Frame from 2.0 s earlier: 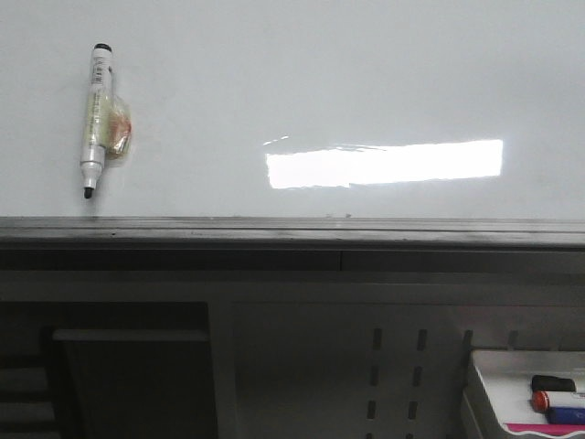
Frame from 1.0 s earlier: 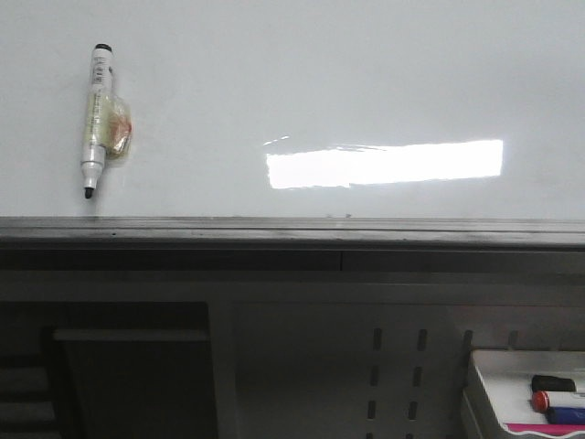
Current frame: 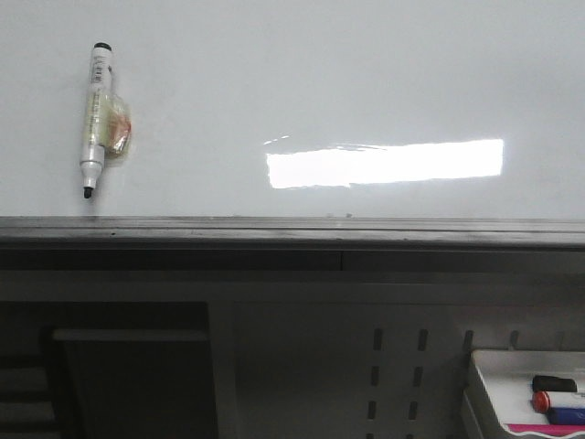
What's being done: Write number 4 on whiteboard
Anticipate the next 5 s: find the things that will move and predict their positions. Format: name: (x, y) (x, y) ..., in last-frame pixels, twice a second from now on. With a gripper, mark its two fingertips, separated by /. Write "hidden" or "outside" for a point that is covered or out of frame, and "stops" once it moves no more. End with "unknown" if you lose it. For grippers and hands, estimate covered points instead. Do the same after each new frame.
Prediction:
white marker with black tip and taped magnet: (98, 121) (98, 121) (98, 121) (98, 121) (98, 121) (124, 127) (235, 105) (276, 80) (271, 74) (265, 58) (252, 56)
left gripper: outside outside outside outside (144, 157)/(102, 112) (138, 168)/(110, 145) (213, 166)/(197, 131) (245, 149)/(229, 98) (210, 126)/(187, 75) (123, 69)/(83, 19) (75, 61)/(27, 16)
right gripper: outside outside outside outside outside outside outside (319, 39)/(339, 77) (271, 44)/(292, 77) (271, 29)/(292, 45) (249, 36)/(272, 43)

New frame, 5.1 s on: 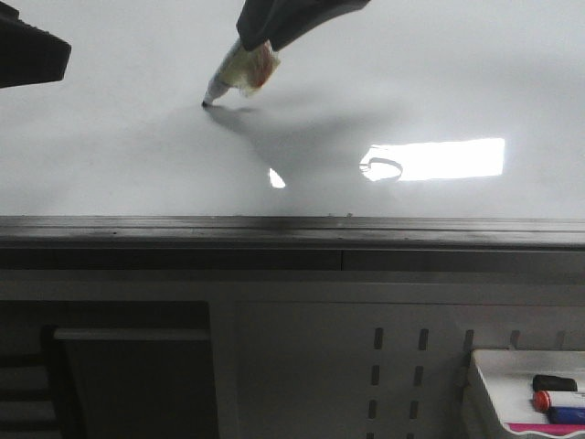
white marker with black tip and taped magnet: (250, 57) (318, 81) (291, 103) (263, 124) (192, 124) (174, 114) (126, 104) (83, 104) (90, 110) (96, 113) (96, 113)
left gripper: (68, 62)/(18, 18) (66, 69)/(18, 24) (82, 81)/(37, 31) (99, 93)/(55, 38) (170, 179)/(141, 130) (173, 184)/(150, 149) (138, 169)/(127, 111) (107, 162)/(111, 78) (113, 156)/(117, 75) (118, 140)/(113, 62) outside
right gripper: (244, 38)/(267, 44) (316, 57)/(340, 64) (289, 80)/(313, 85) (261, 102)/(286, 106) (186, 100)/(220, 101) (156, 88)/(213, 85) (152, 59)/(250, 51) (159, 35)/(284, 25) (166, 38)/(288, 27) (176, 40)/(293, 28) outside

